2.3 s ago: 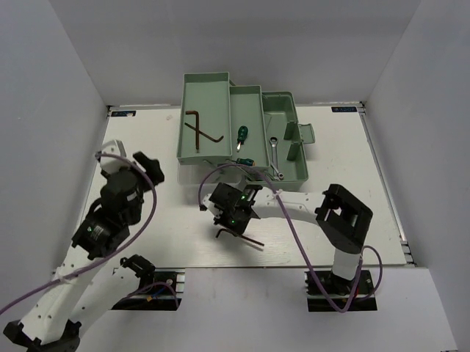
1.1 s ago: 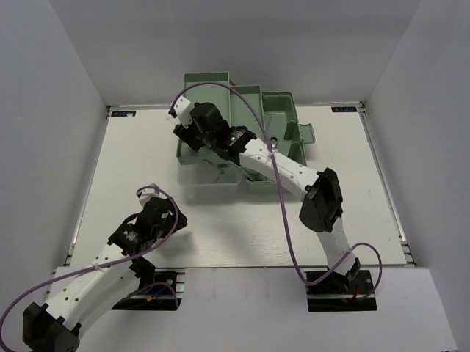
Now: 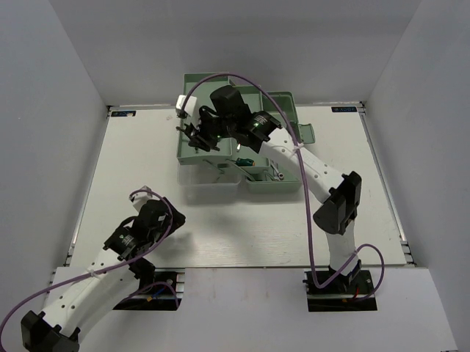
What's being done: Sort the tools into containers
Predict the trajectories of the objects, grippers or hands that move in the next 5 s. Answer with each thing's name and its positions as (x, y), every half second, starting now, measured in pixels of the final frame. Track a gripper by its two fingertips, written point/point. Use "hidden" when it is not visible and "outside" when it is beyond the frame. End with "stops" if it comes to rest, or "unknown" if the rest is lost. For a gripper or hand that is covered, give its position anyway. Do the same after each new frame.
brown hex key: (198, 139) (197, 139) (197, 137) (199, 130) (205, 125) (211, 121) (211, 120) (212, 120) (213, 121) (214, 120) (221, 121)
green toolbox with clear lid: (242, 133) (242, 133) (242, 133) (242, 133) (242, 133) (242, 133) (242, 133) (242, 133) (242, 133) (243, 136) (248, 141)
robot's left gripper: (168, 226)/(183, 216) (167, 228)/(182, 218) (167, 230)/(181, 220) (167, 230)/(181, 220) (167, 230)/(181, 220) (168, 228)/(182, 219) (168, 229)/(181, 219) (167, 229)/(181, 219) (175, 226)/(180, 220) (189, 217)/(194, 210) (195, 203)/(199, 198)
robot's right gripper: (189, 144)/(192, 135) (188, 141)/(193, 132) (191, 133)/(191, 133) (191, 111)/(191, 111) (194, 126)/(210, 111) (194, 165)/(194, 165) (208, 202)/(206, 187) (200, 198)/(200, 183) (203, 188)/(203, 188) (204, 188)/(204, 187) (208, 191)/(208, 191)

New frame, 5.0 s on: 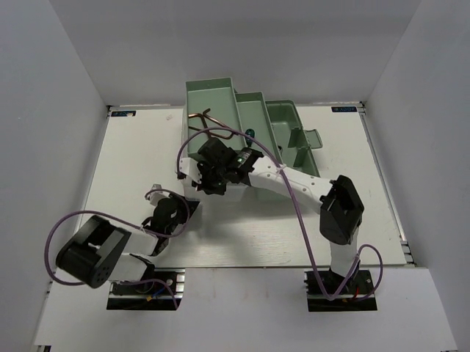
brown hex key: (220, 121) (241, 122) (244, 120) (250, 120) (250, 121) (258, 119) (278, 119) (292, 127) (298, 136) stops
green toolbox with clear lid: (248, 141) (257, 139) (259, 138) (262, 137) (262, 138) (266, 137) (272, 135) (284, 133) (293, 139) stops
robot's left gripper: (195, 204)/(198, 199) (194, 198)/(200, 191) (200, 192)/(205, 185) (206, 187)/(210, 181) (206, 187)/(210, 180) (210, 180)/(214, 174) (213, 151)/(218, 148) (240, 137)/(245, 136) (256, 146)/(264, 145) (227, 131)/(232, 131) (250, 176)/(254, 176)
robot's right gripper: (208, 191)/(208, 190) (215, 195)/(216, 189) (215, 187)/(216, 186) (219, 193)/(221, 183) (209, 195)/(207, 178) (314, 84)/(314, 84) (331, 159)/(331, 159) (319, 167)/(319, 167) (338, 152)/(349, 152) (341, 159)/(341, 159) (327, 147)/(327, 147)

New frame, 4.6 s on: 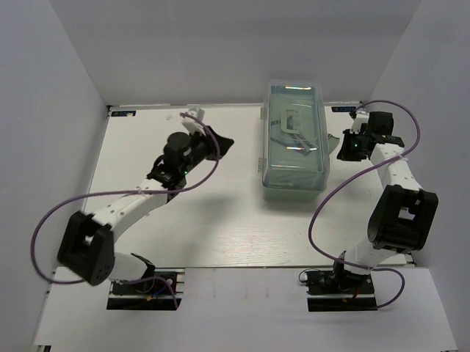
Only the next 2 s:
robot's left gripper: (230, 141)/(233, 141) (255, 174)/(258, 174) (254, 180)/(261, 181) (215, 164)/(237, 170) (179, 179)/(203, 186)
robot's right gripper: (339, 157)/(339, 157) (325, 146)/(325, 146) (328, 147)/(330, 147) (333, 158)/(353, 159) (328, 181)/(351, 182)

